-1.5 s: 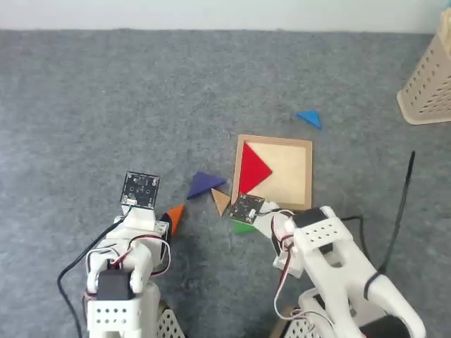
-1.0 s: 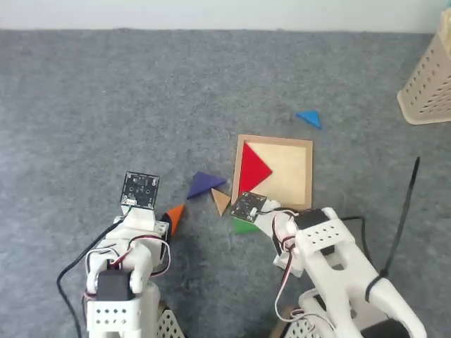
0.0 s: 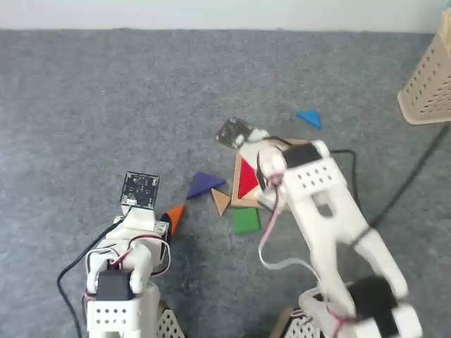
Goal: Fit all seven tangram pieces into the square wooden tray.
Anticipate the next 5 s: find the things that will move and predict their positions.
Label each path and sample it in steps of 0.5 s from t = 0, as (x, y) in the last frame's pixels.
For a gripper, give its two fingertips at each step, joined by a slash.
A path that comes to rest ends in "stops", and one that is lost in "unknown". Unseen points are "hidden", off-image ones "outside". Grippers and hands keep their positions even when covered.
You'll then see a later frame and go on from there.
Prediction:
yellow large triangle: hidden hidden hidden (278, 143) (279, 143) (279, 143) (277, 147) (274, 151) stops
right gripper: (269, 197)/(280, 179) (271, 181)/(280, 162) (272, 164)/(280, 145) (273, 154)/(283, 135) (271, 151)/(287, 137) (270, 150)/(291, 142) (270, 155)/(288, 145) (269, 161)/(285, 147) (273, 160)/(288, 147) (275, 161)/(289, 148) (276, 156)/(288, 147)

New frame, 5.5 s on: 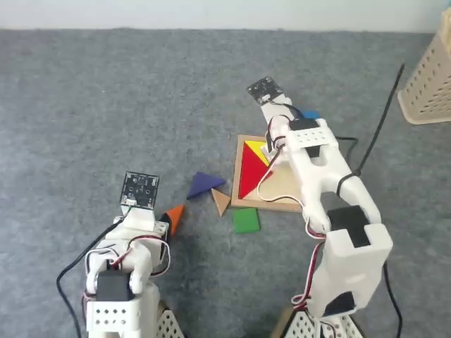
left gripper: (145, 238)/(155, 239) (145, 238)/(155, 239) (145, 238)/(155, 239) (145, 238)/(155, 239) (145, 238)/(155, 239) (145, 238)/(155, 239) (145, 238)/(155, 239) (156, 235)/(167, 238) (140, 208)/(149, 212) (134, 194)/(144, 200) (151, 206)/(166, 216)
right gripper: (272, 154)/(283, 146) (283, 159)/(293, 153) (268, 182)/(278, 175) (249, 207)/(259, 199) (233, 212)/(241, 203) (216, 216)/(223, 208) (245, 206)/(253, 198) (315, 233)/(324, 229) (331, 242)/(340, 239) stops

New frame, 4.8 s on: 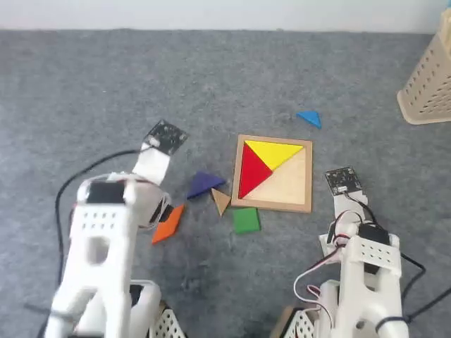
orange parallelogram: (168, 224) (168, 224) (176, 216) (183, 208) hidden hidden hidden hidden (271, 191) stops
left gripper: (146, 201)/(159, 211) (159, 214)/(177, 225) (168, 207)/(184, 218) (177, 201)/(191, 211) (221, 182)/(234, 193) (257, 178)/(269, 190) (266, 185)/(280, 199) (246, 162)/(271, 178) (187, 142)/(219, 154) (115, 182)/(144, 178) (128, 218)/(151, 211)

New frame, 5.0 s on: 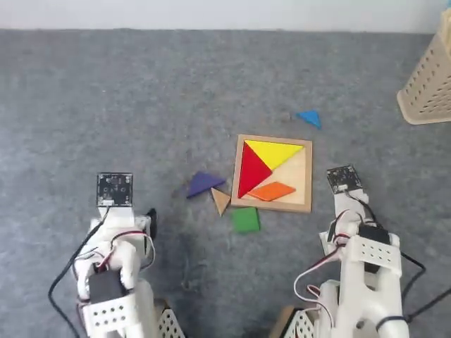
orange parallelogram: (271, 191) (271, 191) (271, 191) (271, 191) (268, 192) (262, 190) (261, 190) (267, 188) (281, 180) (295, 172) (298, 169)
right gripper: (330, 240)/(340, 237) (302, 185)/(311, 181) (278, 182)/(285, 177) (276, 187)/(283, 182) (266, 192)/(273, 187) (262, 190)/(272, 184) (265, 185)/(279, 180) (271, 179)/(285, 175) (285, 165)/(297, 162) (300, 150)/(310, 148) (301, 149)/(310, 148)

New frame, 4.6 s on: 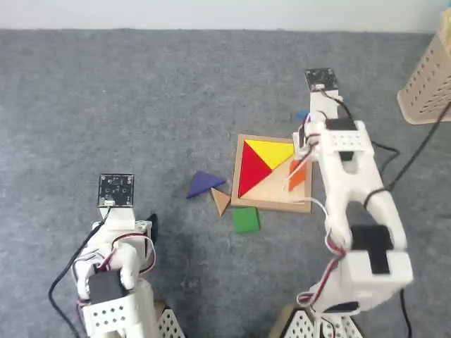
right gripper: (303, 147)/(312, 146) (301, 149)/(310, 148) (299, 152)/(307, 150) (297, 160)/(305, 159) (296, 178)/(304, 177) (296, 188)/(304, 187) (298, 186)/(306, 185) (299, 184)/(308, 183) (301, 185)/(310, 184) (303, 187)/(311, 186) (305, 192)/(314, 192)

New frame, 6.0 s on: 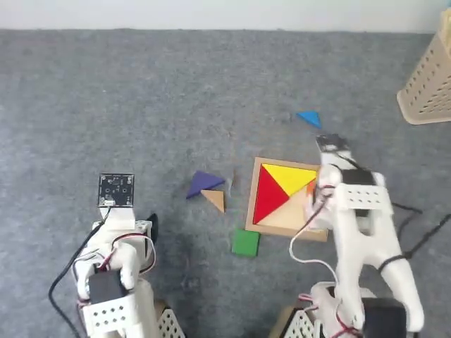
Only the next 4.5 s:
tan small triangle: (216, 199) (216, 199) (216, 199) hidden hidden (225, 189) (225, 189) hidden hidden hidden
right gripper: (314, 213)/(322, 211) (257, 200)/(266, 194) (212, 211)/(224, 200) (210, 207)/(225, 194) (230, 189)/(243, 179) (242, 176)/(255, 168) (228, 183)/(242, 173) (216, 188)/(232, 176) (210, 193)/(227, 179) (214, 195)/(229, 182)

